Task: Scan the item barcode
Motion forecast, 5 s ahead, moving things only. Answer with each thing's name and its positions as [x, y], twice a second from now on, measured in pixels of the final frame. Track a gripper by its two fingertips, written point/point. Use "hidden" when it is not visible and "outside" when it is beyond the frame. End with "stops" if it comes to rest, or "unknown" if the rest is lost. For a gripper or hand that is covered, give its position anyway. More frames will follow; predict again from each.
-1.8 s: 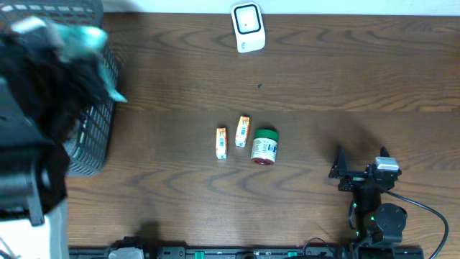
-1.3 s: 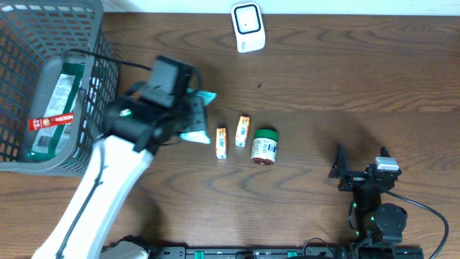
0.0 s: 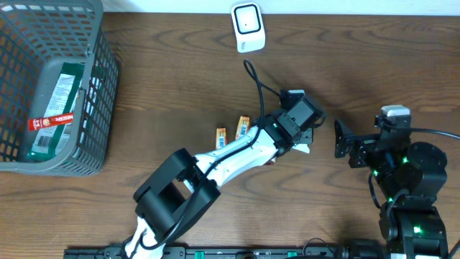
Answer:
robot's left gripper: [294, 126]/[306, 126] [289, 109]/[317, 113] [216, 85]/[224, 84] [193, 93]/[194, 93] [191, 95]/[193, 95] [189, 96]/[191, 96] [189, 97]/[191, 97] [189, 99]/[190, 98] stops
robot's right gripper: [337, 121]/[378, 117] [334, 120]/[374, 117] [328, 128]/[328, 128] [301, 132]/[301, 132] [304, 134]/[304, 134] [299, 129]/[299, 129] [291, 139]/[291, 139] [307, 120]/[309, 120] [313, 137]/[313, 137] [313, 127]/[314, 127] [297, 142]/[298, 142]

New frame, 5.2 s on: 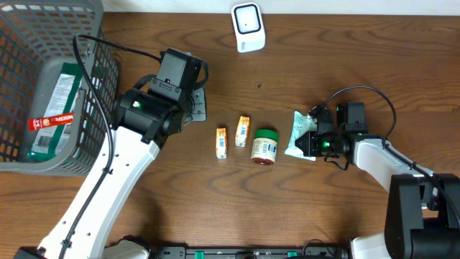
robot's right gripper: [296, 143]/[297, 143] [297, 131]/[298, 131] [287, 149]/[288, 149] [299, 137]/[300, 138] [299, 161]/[299, 161] [305, 135]/[306, 135] [320, 130]/[321, 130] [318, 136]/[319, 136] [314, 132]/[317, 132] [312, 136]/[315, 136] [314, 129]/[320, 129]

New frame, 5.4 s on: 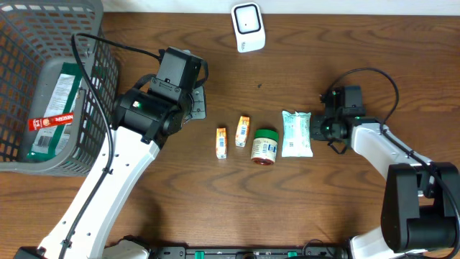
red coffee stick sachet: [52, 121] [52, 121] [52, 121] [52, 121] [52, 121] [52, 121] [52, 121] [19, 84] [57, 46] [132, 38] [180, 42]
robot's left gripper: [185, 98]/[190, 97] [178, 98]/[187, 98] [59, 61]/[80, 45] [11, 91]/[22, 69] [38, 114]/[48, 97] [51, 125]/[60, 109] [57, 122]/[58, 120] [6, 81]/[6, 79] [64, 45]/[64, 44] [140, 34]/[140, 34] [193, 42]/[193, 42]
robot's right gripper: [311, 128]/[319, 128] [306, 130]/[321, 130] [308, 130]/[337, 133] [307, 130]/[338, 133] [307, 130]/[338, 133] [307, 130]/[338, 133] [307, 130]/[338, 133] [307, 130]/[338, 133] [307, 132]/[338, 135] [312, 128]/[344, 132] [288, 121]/[306, 118]

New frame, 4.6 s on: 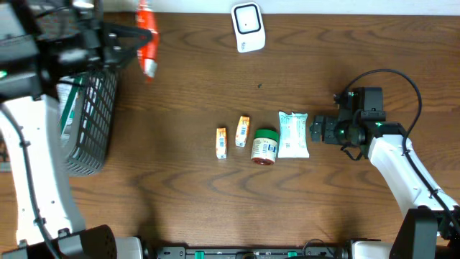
red coffee stick sachet: [147, 37] [188, 43] [202, 47] [217, 52] [232, 56] [232, 56] [232, 56] [230, 61] [227, 65] [251, 77] [322, 107]
robot's left gripper: [158, 37]/[158, 36] [193, 42]/[193, 42] [211, 46]/[211, 46] [237, 58]/[237, 58] [237, 57]/[237, 57] [237, 57]/[237, 57] [237, 57]/[237, 57] [237, 57]/[237, 57] [233, 55]/[238, 52] [204, 45]/[218, 40] [188, 53]/[204, 46]
robot's right gripper: [309, 128]/[340, 132] [287, 117]/[297, 108] [261, 116]/[258, 91] [237, 105]/[235, 88] [233, 97]/[229, 84] [226, 92]/[224, 81] [226, 84]/[225, 78] [218, 86]/[218, 80] [217, 83]/[217, 83] [241, 97]/[241, 97] [315, 125]/[315, 125]

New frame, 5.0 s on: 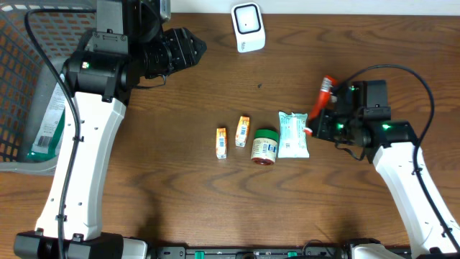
red coffee stick sachet: [321, 106] [335, 124] [333, 136] [333, 140] [333, 141] [333, 141] [331, 141] [329, 140] [320, 140] stops
robot's left gripper: [188, 53]/[205, 46] [175, 60]/[193, 54] [173, 64]/[192, 59] [168, 66]/[189, 60] [158, 72]/[180, 67] [167, 78]/[168, 78] [167, 81]/[168, 81] [166, 83]/[168, 83] [165, 84]/[169, 83] [165, 87]/[169, 86] [160, 90]/[164, 89]
robot's right gripper: [311, 124]/[311, 124] [331, 141]/[331, 141] [327, 152]/[327, 152] [311, 152]/[336, 153] [320, 137]/[345, 139] [362, 126]/[362, 126] [353, 142]/[353, 142] [335, 132]/[335, 132] [318, 124]/[318, 124] [320, 114]/[320, 114] [312, 131]/[312, 131]

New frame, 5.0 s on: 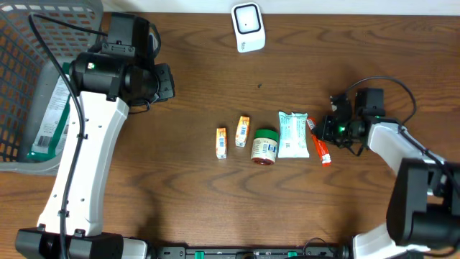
red coffee stick sachet: [319, 141] [324, 140] [324, 140] [324, 140] [324, 141] [325, 143] [326, 146] stops
robot's left gripper: [160, 90]/[164, 89] [159, 90]/[163, 89] [159, 90]/[163, 89] [159, 90]/[163, 89] [159, 91]/[163, 90] [159, 91]/[163, 90] [158, 91]/[163, 91] [157, 89]/[162, 88] [118, 63]/[141, 57] [46, 64]/[71, 49] [1, 83]/[30, 60]
robot's right gripper: [312, 133]/[312, 133] [316, 124]/[316, 124] [332, 123]/[332, 123] [319, 134]/[319, 134] [317, 130]/[318, 130] [322, 136]/[322, 136] [321, 142]/[321, 142] [334, 126]/[334, 126] [340, 133]/[345, 135] [333, 146]/[341, 149] [320, 138]/[333, 142]

